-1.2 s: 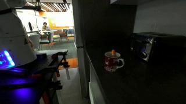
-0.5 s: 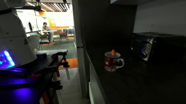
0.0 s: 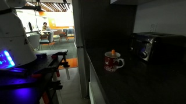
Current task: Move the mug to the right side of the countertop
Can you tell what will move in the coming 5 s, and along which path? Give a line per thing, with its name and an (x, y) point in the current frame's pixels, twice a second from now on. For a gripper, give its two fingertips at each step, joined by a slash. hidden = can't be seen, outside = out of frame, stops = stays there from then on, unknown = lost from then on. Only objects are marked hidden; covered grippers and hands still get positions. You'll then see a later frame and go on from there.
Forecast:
red and white patterned mug: (113, 62) (113, 62) (113, 62) (113, 62) (113, 62) (113, 62) (113, 62) (113, 62) (114, 62) (119, 68) (132, 73)
gripper: outside outside (101, 28)/(109, 25) (96, 52)/(105, 46) (99, 53)/(106, 47) (105, 60)/(112, 53) (103, 65)/(108, 58) (107, 66)/(109, 63) (109, 65)/(109, 64) (111, 70)/(112, 70) (122, 73)/(124, 73)

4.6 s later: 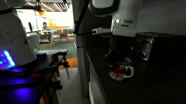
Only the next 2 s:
red and white patterned mug: (121, 69) (135, 73) (142, 78) stops
gripper: (113, 71)/(114, 70) (124, 74)/(126, 74) (131, 79)/(133, 79) (130, 76)/(139, 74) (119, 52)/(132, 47)

